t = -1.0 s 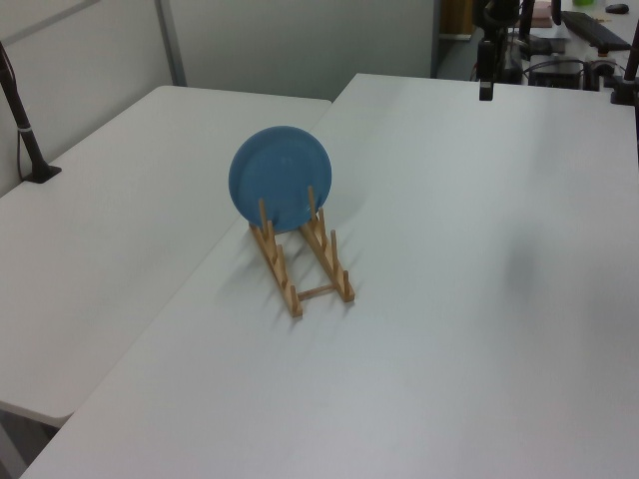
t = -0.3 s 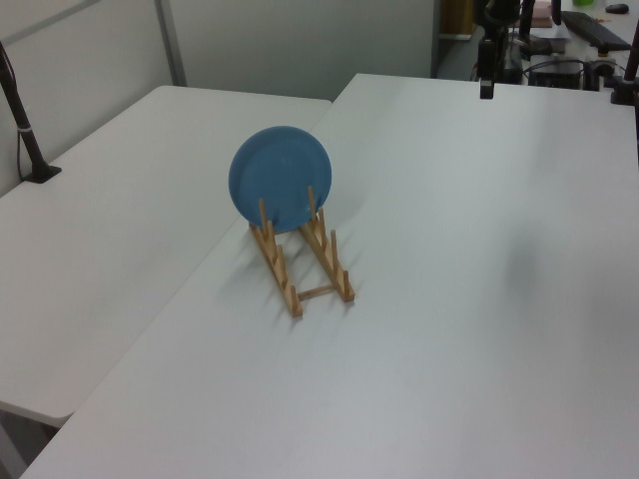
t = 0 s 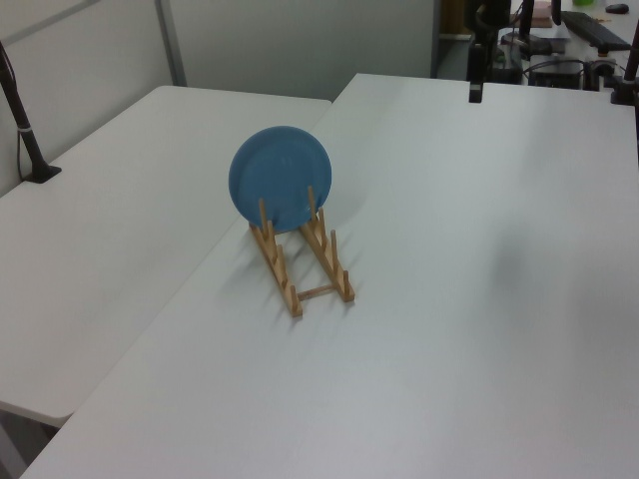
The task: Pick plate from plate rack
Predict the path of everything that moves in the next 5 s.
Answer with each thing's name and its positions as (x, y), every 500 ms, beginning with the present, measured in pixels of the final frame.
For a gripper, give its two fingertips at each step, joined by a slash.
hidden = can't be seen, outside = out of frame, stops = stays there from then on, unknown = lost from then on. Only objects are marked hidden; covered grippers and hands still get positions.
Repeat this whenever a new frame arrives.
blue plate: (281, 179) (281, 179) (281, 179) (281, 179) (281, 178) (280, 168) (274, 148) (276, 103) (292, 115) (413, 143) (474, 177)
gripper: (482, 83)/(473, 102) (417, 72)/(405, 94) (355, 97)/(336, 127) (332, 116)/(315, 139) (321, 122)/(309, 139) (313, 131)/(312, 133) (309, 110)/(308, 111) (318, 69)/(317, 71) (335, 90)/(334, 91) (421, 108)/(421, 109) (470, 144)/(470, 144)

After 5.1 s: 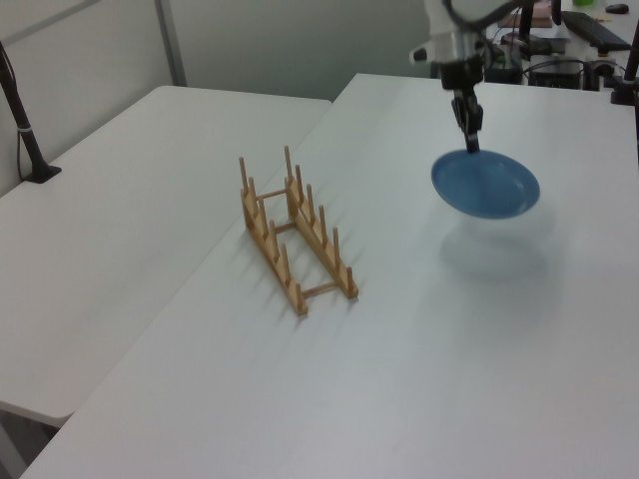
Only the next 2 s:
blue plate: (485, 184) (497, 224) (500, 234) stops
gripper: (474, 153)/(474, 154) (483, 193)/(483, 194) (482, 204)/(484, 206) (463, 154)/(469, 166) (472, 79)/(463, 97)

